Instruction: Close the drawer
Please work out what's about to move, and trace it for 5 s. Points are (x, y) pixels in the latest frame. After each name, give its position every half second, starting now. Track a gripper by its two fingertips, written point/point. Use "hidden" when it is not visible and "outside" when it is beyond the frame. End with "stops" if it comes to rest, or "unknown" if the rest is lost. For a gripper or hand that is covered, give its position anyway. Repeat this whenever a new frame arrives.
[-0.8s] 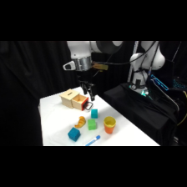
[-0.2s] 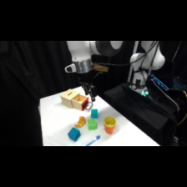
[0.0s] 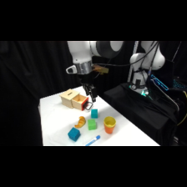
wooden drawer with red front: (80, 102) (80, 102) (80, 102) (80, 102) (80, 102) (80, 102) (80, 102) (80, 102) (80, 102) (78, 101) (75, 101)
gripper: (88, 95)/(94, 101) (90, 96)/(94, 103) (91, 98)/(95, 104) (91, 99)/(94, 106) (90, 101)/(92, 107) (90, 101)/(91, 107) (91, 103)/(90, 109) (89, 105)/(89, 111) (88, 104)/(86, 110) (86, 103)/(84, 108) (81, 100)/(78, 106)

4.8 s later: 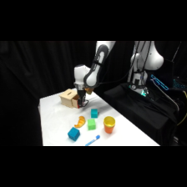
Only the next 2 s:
wooden drawer with red front: (76, 101) (74, 100) (72, 99) stops
gripper: (84, 101)/(81, 107) (79, 100)/(76, 105) (77, 100)/(73, 105) (77, 100)/(74, 105) (76, 95)/(72, 100)

